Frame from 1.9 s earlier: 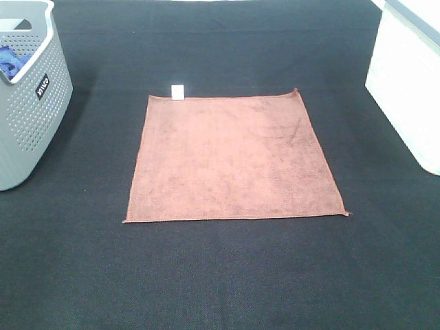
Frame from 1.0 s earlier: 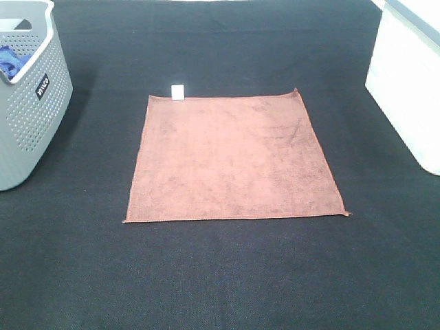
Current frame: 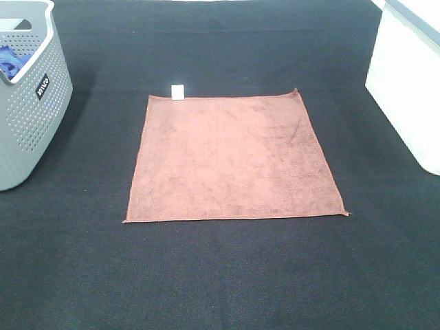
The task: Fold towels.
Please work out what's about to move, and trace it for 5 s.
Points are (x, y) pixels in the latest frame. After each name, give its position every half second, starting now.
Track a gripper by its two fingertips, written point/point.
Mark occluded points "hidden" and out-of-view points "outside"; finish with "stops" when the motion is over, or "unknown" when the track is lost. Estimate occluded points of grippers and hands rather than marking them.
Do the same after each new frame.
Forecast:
left gripper: outside outside outside outside outside outside outside outside (62, 160)/(26, 183) (135, 167)/(107, 185) (144, 179)/(115, 196)
right gripper: outside outside outside outside outside outside outside outside (395, 163)/(428, 173) (352, 162)/(388, 172) (334, 175)/(372, 184)

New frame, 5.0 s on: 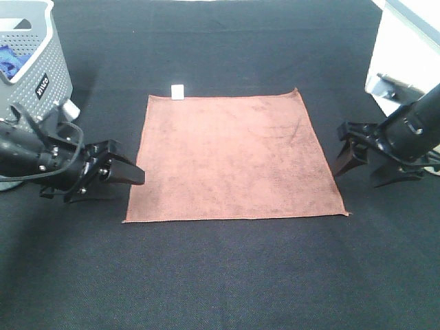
orange towel: (232, 161) (232, 161) (237, 159) (236, 161) (228, 189) (224, 198) (222, 172) (217, 151) stops
left gripper: (144, 179)/(115, 196) (155, 176)/(128, 195) (178, 184)/(171, 190) (169, 202)/(165, 206) (141, 245)/(138, 248) (132, 247)/(129, 251) (140, 188)/(136, 191) (141, 133)/(137, 136) (149, 141)/(138, 145) (153, 147)/(115, 158) (164, 152)/(124, 162)
right gripper: (334, 175)/(372, 184) (316, 175)/(349, 186) (308, 181)/(315, 185) (311, 189)/(315, 192) (322, 220)/(326, 224) (326, 222)/(330, 225) (316, 169)/(320, 172) (302, 132)/(306, 134) (297, 123)/(306, 127) (296, 128)/(325, 139) (296, 129)/(329, 141)

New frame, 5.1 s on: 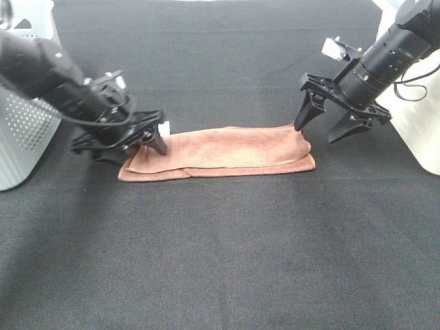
orange towel: (219, 153) (215, 153) (172, 144) (204, 150) (216, 156) (219, 153) (220, 153) (222, 153) (224, 154) (230, 155) (236, 154)
left gripper: (166, 153)/(126, 162) (144, 158)/(137, 160) (102, 121)/(98, 122) (187, 127)/(183, 129) (236, 146)/(231, 148) (273, 108)/(241, 123) (245, 93)/(215, 108) (212, 80)/(185, 95) (188, 70)/(164, 85) (185, 75)/(161, 88) (169, 77)/(141, 86)
right gripper: (296, 129)/(329, 141) (296, 129)/(329, 141) (296, 129)/(329, 141) (296, 129)/(329, 141) (300, 133)/(335, 143) (290, 125)/(323, 138) (267, 128)/(299, 141) (244, 131)/(274, 144) (231, 136)/(262, 148) (249, 139)/(282, 150) (269, 132)/(303, 143)

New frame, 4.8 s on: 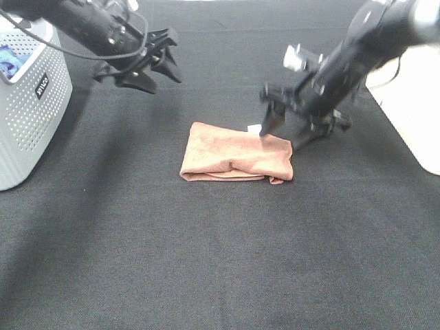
left gripper: (181, 81)/(156, 92) (152, 71)/(119, 78) (77, 21)/(25, 17) outside outside outside outside outside outside outside outside
right gripper: (261, 135)/(295, 148) (280, 129)/(316, 137) (331, 115)/(377, 114) (391, 159)/(431, 161) outside outside outside outside outside outside outside

